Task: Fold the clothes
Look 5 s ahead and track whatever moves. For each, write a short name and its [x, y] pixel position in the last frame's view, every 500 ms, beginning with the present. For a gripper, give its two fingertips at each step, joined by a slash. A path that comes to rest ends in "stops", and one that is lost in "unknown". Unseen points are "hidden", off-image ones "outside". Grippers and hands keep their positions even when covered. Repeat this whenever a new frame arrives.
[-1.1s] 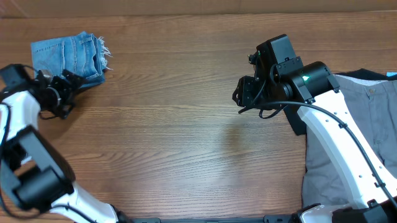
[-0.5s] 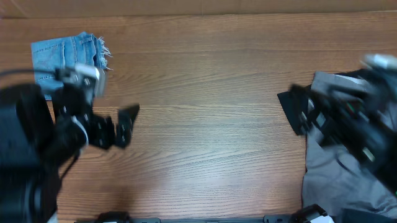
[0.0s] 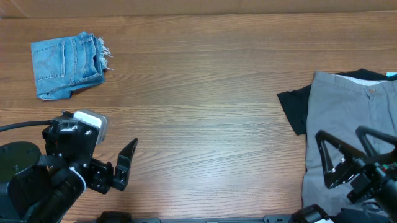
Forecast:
robot's left gripper: [91, 122]/[136, 140] [91, 123]/[136, 140] [91, 123]/[136, 140] [91, 123]/[136, 140] [91, 123]/[136, 140] [91, 123]/[136, 141] [90, 99]/[136, 117] [101, 121]/[141, 132] [115, 127]/[148, 137] stops
robot's right gripper: [316, 131]/[355, 127] [318, 128]/[360, 130] [294, 107]/[334, 102] [275, 131]/[307, 124] [270, 133]/[301, 125] stops

